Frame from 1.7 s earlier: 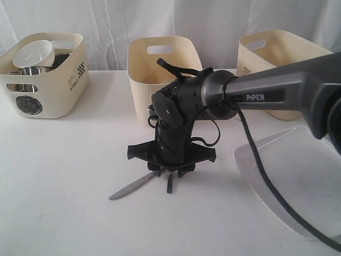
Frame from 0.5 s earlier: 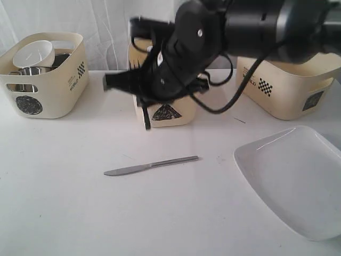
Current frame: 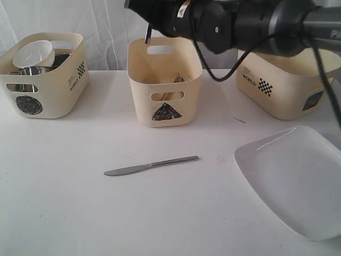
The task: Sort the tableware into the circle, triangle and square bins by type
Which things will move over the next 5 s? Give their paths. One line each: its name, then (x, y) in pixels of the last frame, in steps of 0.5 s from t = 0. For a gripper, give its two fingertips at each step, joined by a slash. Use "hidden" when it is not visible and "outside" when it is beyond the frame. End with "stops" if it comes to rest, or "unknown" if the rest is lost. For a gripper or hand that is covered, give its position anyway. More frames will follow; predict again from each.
black robot gripper: (148, 22)/(158, 27) (154, 49)/(164, 53) (163, 70)/(177, 75) (164, 146)/(166, 135) (154, 181)/(146, 163) (148, 177)/(151, 165) (147, 175)/(158, 168) (146, 180)/(156, 171) (139, 183)/(149, 176) (133, 182)/(146, 176) (132, 181)/(147, 173)

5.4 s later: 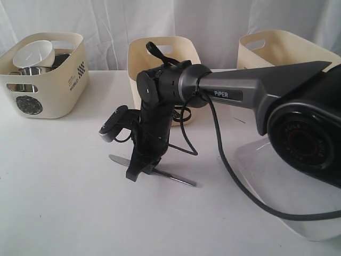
steel table knife: (152, 171) (153, 169) (147, 162) (136, 130) (144, 84) (161, 55) (172, 39) (173, 43) hidden hidden hidden
black robot gripper: (131, 180)/(148, 173) (131, 179)/(147, 172) (124, 170)/(141, 165) (120, 131)/(133, 129) (139, 81)/(146, 80) (159, 51)/(163, 54) (171, 34)/(173, 39) (169, 36)/(171, 43) (176, 33)/(183, 47) (185, 29)/(198, 51) outside

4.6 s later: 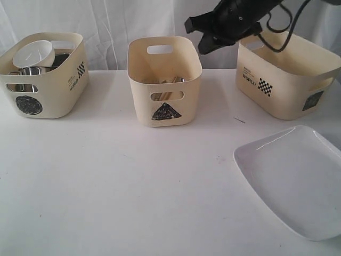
white square plate: (305, 180) (305, 180) (305, 180) (305, 180) (304, 179) (302, 177) (292, 176) (266, 179) (253, 178) (261, 127) (280, 41)
black robot gripper: (187, 28)/(201, 52) outside outside outside outside outside outside (320, 173)/(325, 180) (309, 164)/(315, 172) (321, 120)/(326, 127) (334, 58)/(337, 64)

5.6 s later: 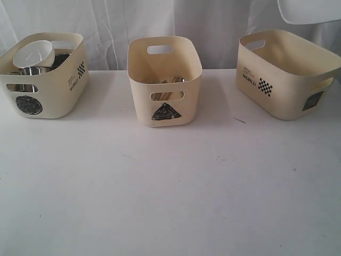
white square plate: (322, 1) (305, 25) (303, 44) (299, 55) stops
black robot gripper: outside outside (334, 21)/(338, 23) (324, 12)/(329, 21) outside outside outside outside outside outside outside

